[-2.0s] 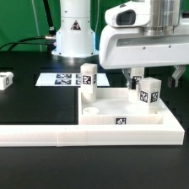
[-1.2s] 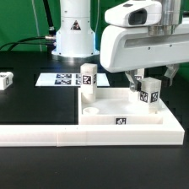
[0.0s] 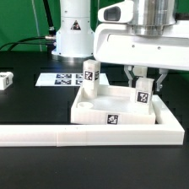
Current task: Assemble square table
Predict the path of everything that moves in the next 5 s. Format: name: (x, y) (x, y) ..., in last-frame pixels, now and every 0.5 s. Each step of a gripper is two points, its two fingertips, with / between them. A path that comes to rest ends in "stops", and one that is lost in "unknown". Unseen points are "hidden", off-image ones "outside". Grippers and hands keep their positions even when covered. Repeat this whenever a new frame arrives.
white table leg: (91, 79) (88, 81) stops
white table leg: (139, 84) (136, 83) stops
gripper: (139, 88)/(154, 89) (129, 85)/(150, 89) (120, 75)/(154, 78) (93, 66)/(127, 69) (77, 62)/(109, 66) (71, 71)/(103, 75) (21, 76)/(51, 80) (1, 76)/(30, 80) outside/(9, 78) outside/(10, 78) outside/(2, 75)

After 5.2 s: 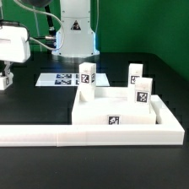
white table leg: (4, 80) (4, 80) (4, 80) (4, 80) (4, 80) (3, 80) (6, 78) (14, 71) (16, 70) (18, 69) (19, 68)
gripper: outside/(3, 75) outside/(4, 76) outside/(10, 78) outside/(12, 78) outside/(13, 80) outside/(7, 79) (3, 77)/(13, 77) (10, 69)/(21, 70) (10, 72)/(21, 72) (14, 64)/(26, 64) (16, 68)/(29, 69)

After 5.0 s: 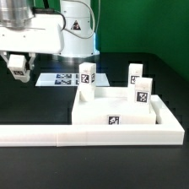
white table leg: (19, 68) (36, 65) (44, 66) (53, 67) (63, 68) (79, 68) (75, 67) (79, 70) (82, 73) (82, 78) (81, 83)
gripper: (16, 68)/(29, 69) (30, 66)/(43, 66) (34, 65)/(47, 66) (56, 66)/(70, 66) (56, 68)/(70, 69) (71, 67)/(86, 67) (68, 66)/(83, 67) (76, 70)/(91, 70) (73, 72)/(88, 72) (71, 75)/(86, 75) (72, 83)/(87, 83)

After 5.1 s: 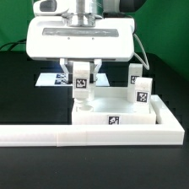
white table leg: (81, 84) (87, 89) (87, 92) (85, 93) (82, 95) (82, 95) (82, 95) (82, 95) (82, 95) stops
gripper: (73, 83)/(88, 83) (78, 88)/(93, 88) (78, 91)/(93, 92) (77, 92)/(91, 93) (75, 93)/(92, 93) (67, 92)/(100, 94) (65, 84)/(99, 85) (62, 85)/(96, 85) (66, 88)/(100, 85) (72, 88)/(91, 86) (74, 88)/(90, 87)

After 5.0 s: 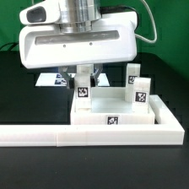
white table leg: (85, 82) (80, 82) (76, 83) (75, 84) stops
white table leg: (133, 82) (126, 81) (122, 81) (121, 81) stops
white table leg: (141, 97) (144, 95) stops
white table leg: (83, 94) (89, 96) (92, 97) (92, 98) (91, 98) stops
gripper: (74, 88)/(90, 87) (79, 88)/(93, 89) (80, 87)/(89, 90) (76, 86)/(95, 92) (72, 88)/(104, 91) (73, 90)/(108, 90) (73, 92)/(104, 89) (81, 91)/(97, 90) (84, 90)/(98, 91) (87, 90)/(95, 93) (88, 90)/(94, 94)

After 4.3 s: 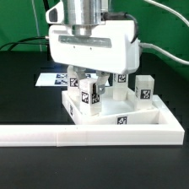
gripper: (86, 90)/(96, 93) (88, 90)/(94, 94) (85, 90)/(99, 95) (78, 91)/(108, 94) (75, 93)/(109, 92) (73, 94)/(107, 91) (82, 93)/(97, 92) (81, 93)/(96, 93) (87, 92)/(96, 94) (89, 92)/(95, 95) (82, 91)/(105, 97)

